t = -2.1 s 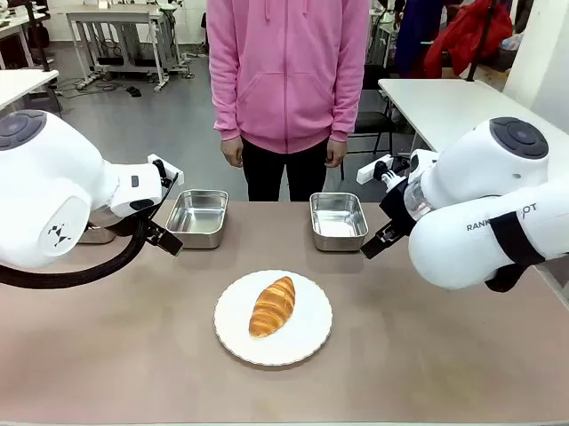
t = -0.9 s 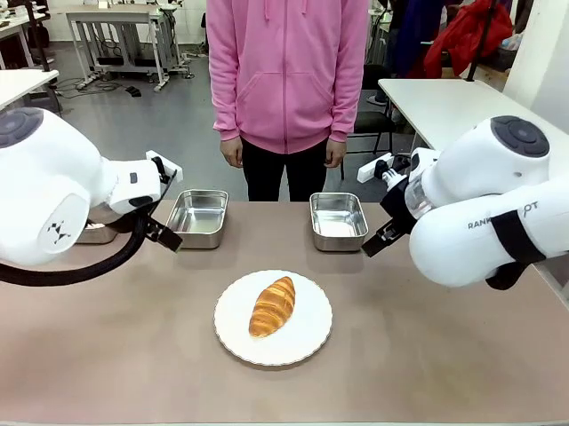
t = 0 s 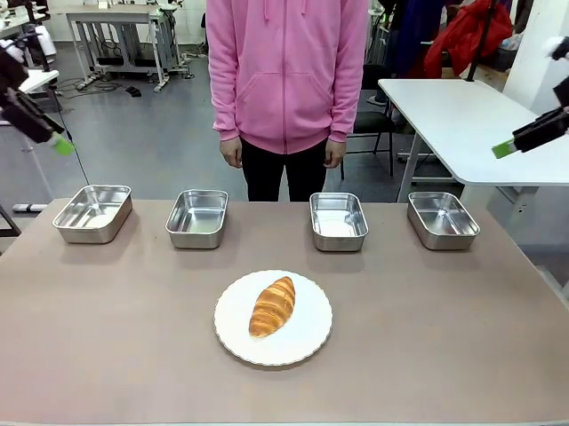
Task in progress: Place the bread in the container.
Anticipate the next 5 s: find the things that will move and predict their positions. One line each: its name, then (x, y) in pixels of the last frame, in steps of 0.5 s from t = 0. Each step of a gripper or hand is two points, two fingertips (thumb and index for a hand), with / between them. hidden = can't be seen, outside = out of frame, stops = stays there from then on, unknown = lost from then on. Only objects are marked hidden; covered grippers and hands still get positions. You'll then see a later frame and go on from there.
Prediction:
robot's left gripper: (73, 156)/(65, 137) (50, 164)/(48, 143) (51, 158)/(50, 138) (12, 110)/(14, 95) (9, 102)/(10, 89) stops
robot's right gripper: (515, 139)/(495, 152) (517, 142)/(501, 155) (524, 136)/(507, 149) (556, 101)/(541, 110) (561, 97)/(545, 104) stops

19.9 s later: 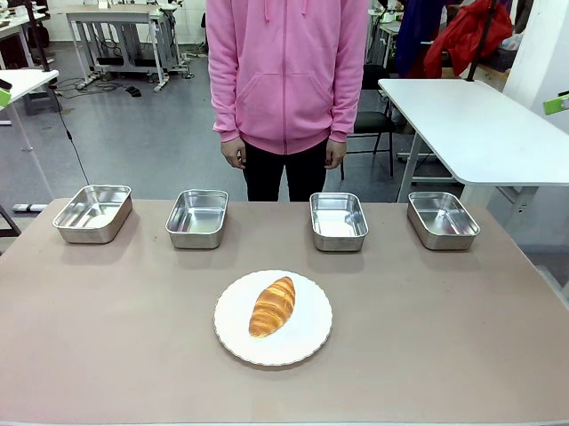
hand on the left: (244, 162)/(242, 168) (244, 162)/(243, 169) (247, 161)/(245, 166) (258, 162)/(256, 167) (265, 164)/(264, 170) (255, 162)/(254, 168) (231, 169)/(231, 175) stops
hand on the right: (328, 163)/(327, 168) (328, 163)/(327, 168) (335, 173)/(341, 184) (331, 176)/(336, 189) (331, 177)/(335, 192) (327, 176)/(334, 192) stops
robot's right gripper: (562, 99)/(547, 106) (562, 99)/(547, 106) (562, 99)/(547, 106) (562, 99)/(547, 106) (562, 99)/(547, 106) (562, 99)/(547, 106) (528, 45)/(510, 44) (428, 6)/outside (345, 64)/(307, 42) (347, 61)/(309, 37) (351, 107)/(312, 87)

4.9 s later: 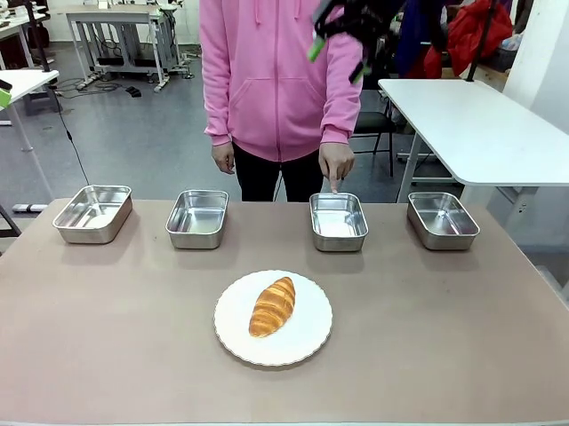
robot's right gripper: (351, 89)/(312, 68) (342, 161)/(302, 142) (303, 228)/(261, 208) (294, 265)/(252, 247) (298, 266)/(255, 250) (299, 299)/(254, 287) (295, 308)/(252, 295) (296, 314)/(255, 300) (288, 318)/(259, 308) (283, 316)/(263, 309) (284, 311)/(266, 305)

